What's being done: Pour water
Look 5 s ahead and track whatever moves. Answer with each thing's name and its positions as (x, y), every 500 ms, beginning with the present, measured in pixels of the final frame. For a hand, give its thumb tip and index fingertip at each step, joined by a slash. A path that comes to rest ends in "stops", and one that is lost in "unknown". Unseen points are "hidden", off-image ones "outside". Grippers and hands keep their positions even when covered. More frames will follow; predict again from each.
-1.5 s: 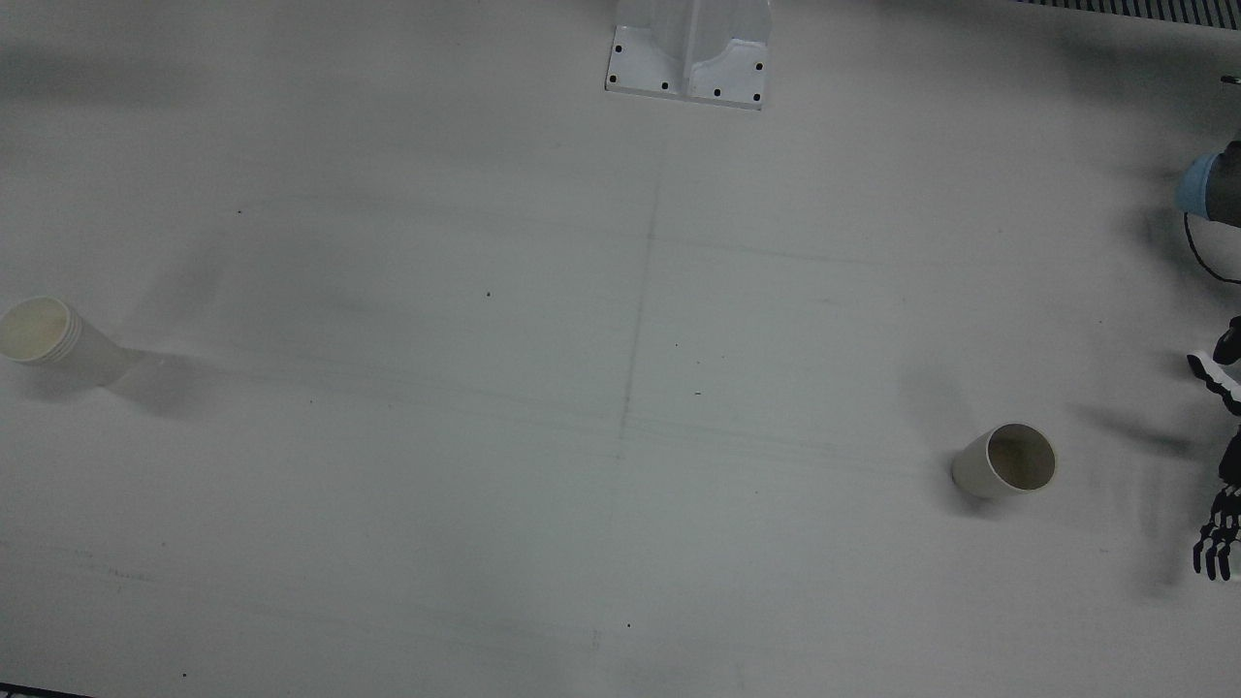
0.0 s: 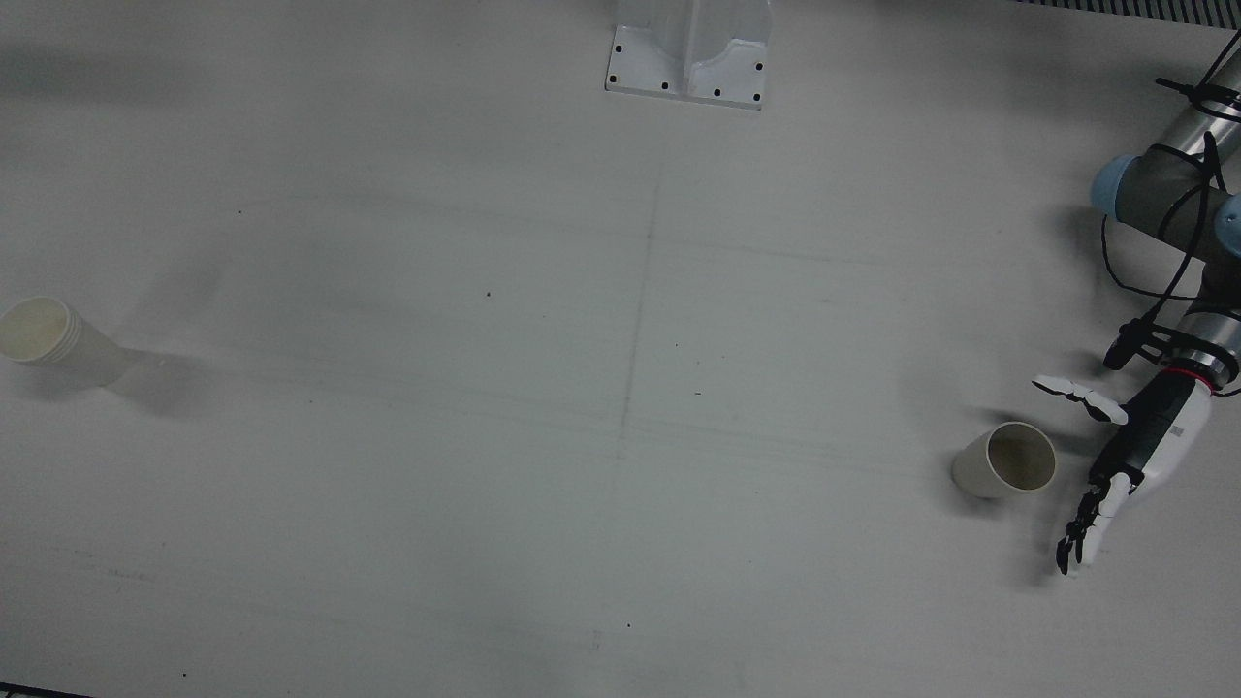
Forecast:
single white paper cup: (1002, 461) (1002, 461) (1002, 461) (1001, 460) (999, 458) (1005, 455) (1014, 451) (1023, 450) (1032, 456) stops
left robot hand: outside outside outside outside outside outside outside outside (78, 273)/(4, 384) (89, 288)/(29, 377) (105, 309)/(66, 368)
right robot hand: (1034, 380)/(1080, 562) (1009, 386)/(1052, 564) (984, 392)/(1024, 566) (975, 402)/(996, 526) (968, 412)/(967, 486) (972, 411)/(967, 475) (981, 407)/(976, 475) (990, 405)/(986, 477) (999, 413)/(999, 484) stops

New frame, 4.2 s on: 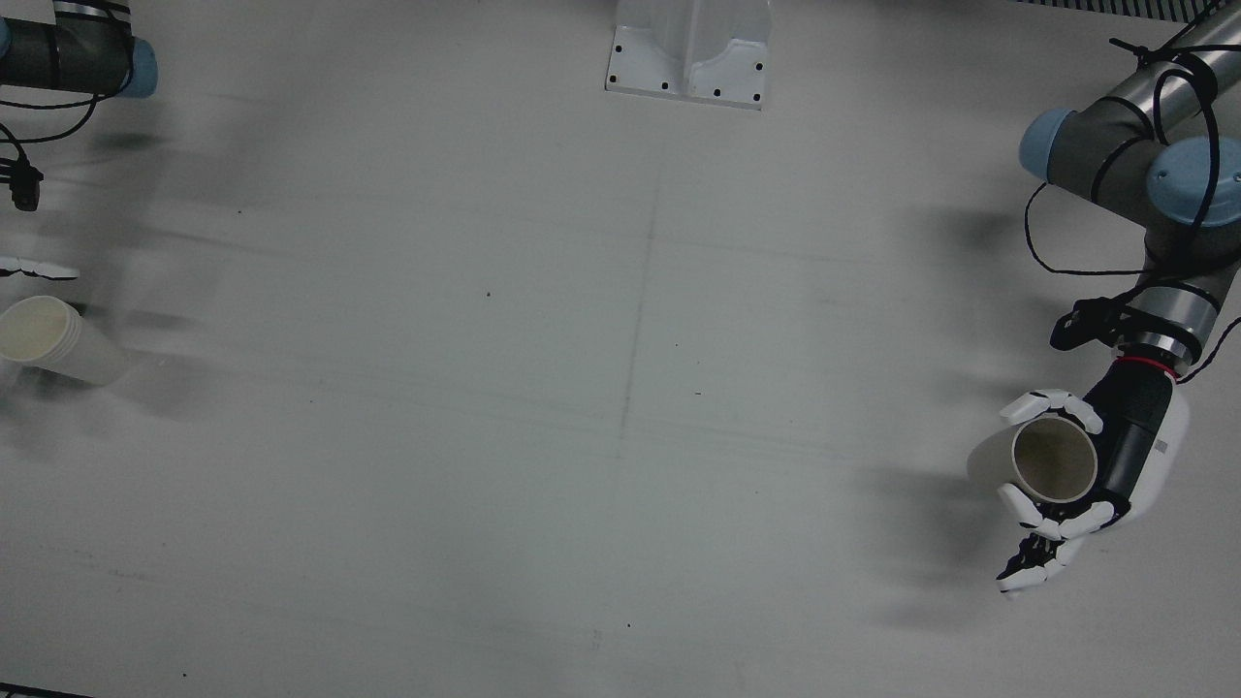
single white paper cup: (1035, 458) (1032, 458) (1029, 459) (988, 453) (914, 441) (882, 427) (866, 412) (793, 378) (716, 342) (820, 380) (1003, 450)
stack of white paper cups: (60, 341) (62, 335) (63, 329) hidden hidden hidden (287, 219) (424, 261) (570, 306) hidden hidden
left robot hand: (78, 273)/(4, 384) (94, 295)/(41, 374) (111, 316)/(78, 365) outside outside outside (365, 302)/(337, 343) (463, 308)/(459, 379) (569, 314)/(589, 417) outside outside
right robot hand: (1002, 415)/(1002, 487) (999, 416)/(999, 487) (995, 416)/(995, 488) (953, 409)/(951, 480) (879, 395)/(872, 464) (849, 380)/(839, 447) (836, 364)/(821, 430) (764, 326)/(744, 406) (687, 287)/(663, 382) (790, 327)/(770, 418) (972, 402)/(961, 481)

